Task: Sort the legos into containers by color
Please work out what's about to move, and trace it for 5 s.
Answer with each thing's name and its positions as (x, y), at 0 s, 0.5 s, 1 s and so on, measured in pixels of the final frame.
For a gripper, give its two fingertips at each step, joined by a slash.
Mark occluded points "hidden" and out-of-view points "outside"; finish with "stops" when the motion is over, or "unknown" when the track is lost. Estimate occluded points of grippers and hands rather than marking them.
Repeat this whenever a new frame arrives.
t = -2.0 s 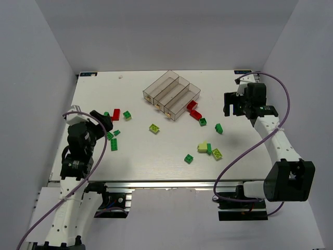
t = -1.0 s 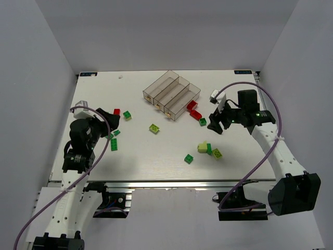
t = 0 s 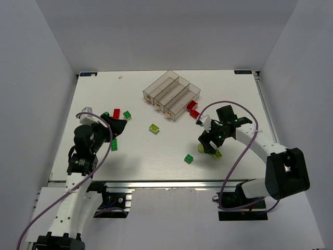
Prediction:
dark green sloped brick: (209, 149) hidden hidden hidden hidden hidden hidden hidden (183, 132) (175, 136) (175, 133)
lime sloped brick: (203, 147) (203, 147) (203, 148) (201, 145) (188, 135) (185, 132) (184, 130) (184, 130) (179, 130) (171, 133) (170, 132)
small lime brick: (200, 148) (200, 148) (200, 148) (199, 145) (185, 136) (182, 133) (181, 131) (181, 130) (175, 131) (168, 133) (167, 132)
robot's left gripper: (116, 127)/(126, 121) (122, 128)/(131, 122) (125, 127)/(133, 121) (137, 129)/(144, 122) (158, 133)/(166, 127) (175, 128)/(182, 124) (180, 128)/(187, 124) (185, 128)/(189, 126) (186, 129)/(189, 127) (174, 127)/(179, 126) (168, 128)/(171, 132)
robot's right gripper: (205, 151)/(212, 140) (205, 152)/(210, 140) (205, 152)/(209, 140) (204, 150)/(206, 143) (199, 141)/(201, 133) (188, 138)/(190, 130) (186, 135)/(188, 127) (185, 133)/(187, 125) (184, 137)/(189, 121) (193, 137)/(198, 123) (185, 136)/(183, 125)

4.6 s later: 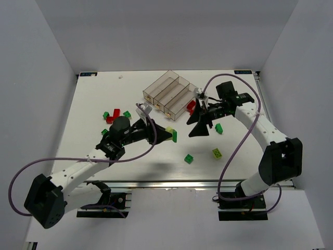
dark green sloped brick: (174, 136) (175, 133) (176, 131) (176, 130) (176, 130) (181, 119) (185, 97) (184, 97) hidden hidden (183, 104)
lime sloped brick: (170, 133) (170, 131) (171, 130) (171, 130) (170, 130) (161, 131) (153, 119) (152, 117) (153, 117) (156, 118) (160, 126)
small lime brick: (167, 133) (167, 131) (168, 130) (167, 130) (166, 130) (158, 131) (150, 119) (149, 117) (150, 116) (153, 117) (157, 126)
robot's left gripper: (169, 131)/(172, 134) (169, 128)/(172, 132) (170, 127)/(173, 131) (170, 127)/(173, 131) (169, 128)/(172, 132) (160, 129)/(164, 132) (151, 118)/(155, 118) (150, 117)/(155, 116) (151, 116)/(156, 116) (154, 117)/(159, 117) (160, 126)/(164, 128)
robot's right gripper: (188, 135)/(186, 124) (178, 136)/(175, 127) (173, 137)/(171, 129) (174, 138)/(172, 132) (174, 138)/(172, 133) (180, 127)/(179, 123) (184, 100)/(189, 96) (182, 99)/(186, 96) (180, 97)/(185, 94) (176, 102)/(186, 94) (174, 112)/(175, 101)

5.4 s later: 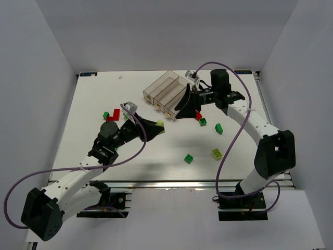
robot's right gripper: (175, 116)/(174, 109) (166, 121)/(167, 112) (164, 125)/(164, 116) (165, 129)/(161, 118) (163, 129)/(159, 119) (162, 128)/(158, 119) (162, 129)/(159, 121) (162, 129)/(159, 122) stops

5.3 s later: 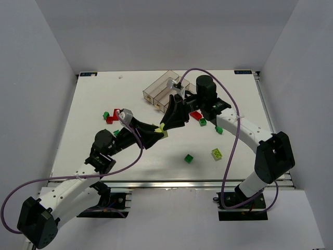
lime sloped brick: (164, 131) (164, 131) (165, 129) (165, 122) (165, 102) (169, 97) (170, 96) (172, 94) stops
small lime brick: (159, 132) (159, 132) (158, 134) (153, 133) (145, 128) (146, 124) (148, 119) hidden hidden hidden (169, 99)
robot's left gripper: (159, 127)/(164, 133) (161, 129)/(163, 133) (159, 130)/(162, 134) (157, 131)/(160, 135) (142, 124)/(147, 125) (142, 120)/(147, 120) (145, 114)/(150, 113) (152, 101)/(157, 99) (159, 91)/(164, 89) (164, 91)/(169, 91) (161, 93)/(171, 92)
robot's right gripper: (162, 128)/(159, 124) (162, 128)/(159, 124) (162, 128)/(160, 124) (161, 119)/(160, 116) (164, 98)/(168, 94) (163, 87)/(168, 84) (164, 88)/(173, 83) (174, 90)/(182, 80) (185, 114)/(186, 112) (186, 118)/(188, 114) (187, 118)/(192, 112)

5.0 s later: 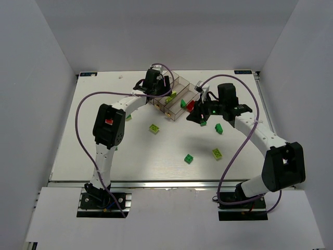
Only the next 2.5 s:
red rectangular brick: hidden (196, 115) (196, 115) (194, 112) (189, 102) (169, 86)
robot's left gripper: (161, 93)/(171, 92) (149, 96)/(159, 94) (131, 117)/(143, 113) (129, 120)/(140, 115) (127, 122)/(139, 116) (126, 123)/(137, 117)
robot's right gripper: (186, 118)/(190, 113) (191, 115)/(201, 108) (194, 118)/(201, 112) (195, 118)/(198, 115) (188, 105)/(191, 101) (167, 86)/(169, 82)

